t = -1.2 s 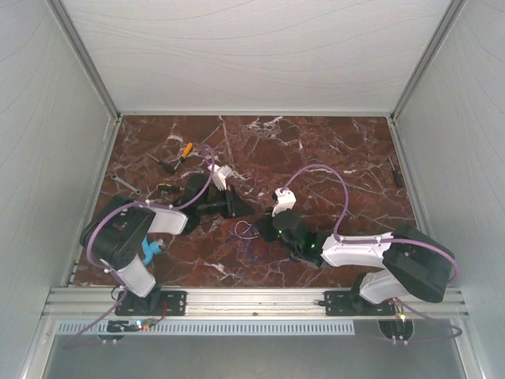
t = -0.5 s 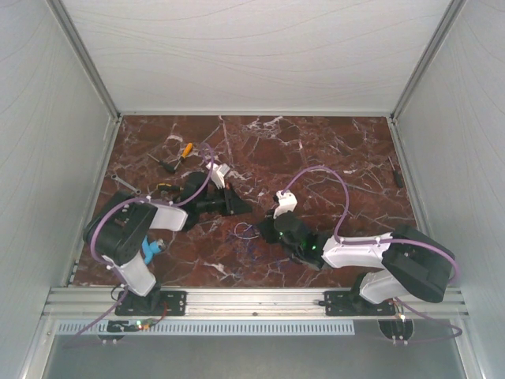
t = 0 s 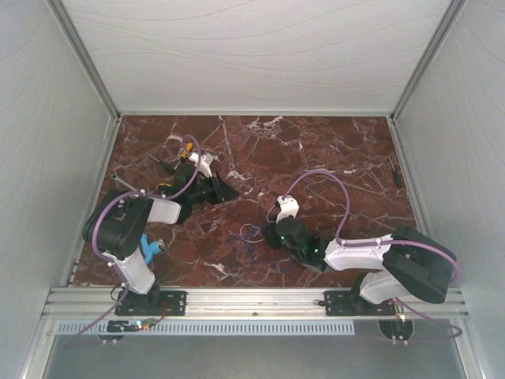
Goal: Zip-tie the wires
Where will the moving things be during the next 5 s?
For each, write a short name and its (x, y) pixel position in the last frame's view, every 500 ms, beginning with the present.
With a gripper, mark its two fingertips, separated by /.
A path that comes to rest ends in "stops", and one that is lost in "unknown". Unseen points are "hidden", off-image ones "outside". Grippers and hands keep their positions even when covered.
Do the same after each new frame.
bundle of blue and white wires: (271, 241) (269, 240) (269, 240) (268, 239) (268, 239) (268, 238) (267, 238) (267, 238) (266, 238) (265, 237) (262, 233)
black zip tie: (267, 218) (263, 216) (264, 217) (263, 217) (261, 217) (260, 216) (256, 214) (252, 212) (249, 210) (247, 206) (245, 200)
robot's left gripper: (239, 194)/(240, 194) (243, 203)/(250, 203) (256, 211)/(261, 211) (264, 213)/(264, 213) (259, 210)/(259, 210) (256, 206)/(256, 206) (252, 201)/(252, 201) (244, 196)/(245, 196) (241, 190)/(241, 190) (237, 187)/(238, 187) (237, 181)/(238, 181)
robot's right gripper: (264, 232)/(266, 231) (263, 230)/(265, 230) (260, 227)/(262, 227) (260, 226)/(262, 226) stops

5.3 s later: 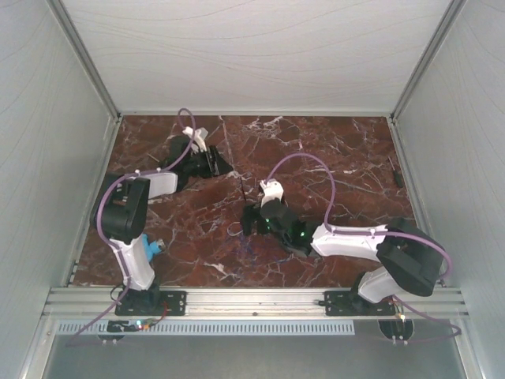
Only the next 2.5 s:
robot's left gripper: (226, 171)/(234, 169) (203, 130)/(224, 130) (171, 172)/(197, 174) (163, 185)/(190, 185) (166, 186)/(192, 190) (159, 176)/(184, 178)
robot's right gripper: (242, 219)/(265, 213) (265, 145)/(296, 139) (313, 158)/(342, 156) (326, 192)/(354, 191) (330, 188)/(357, 189) (328, 182)/(354, 181)

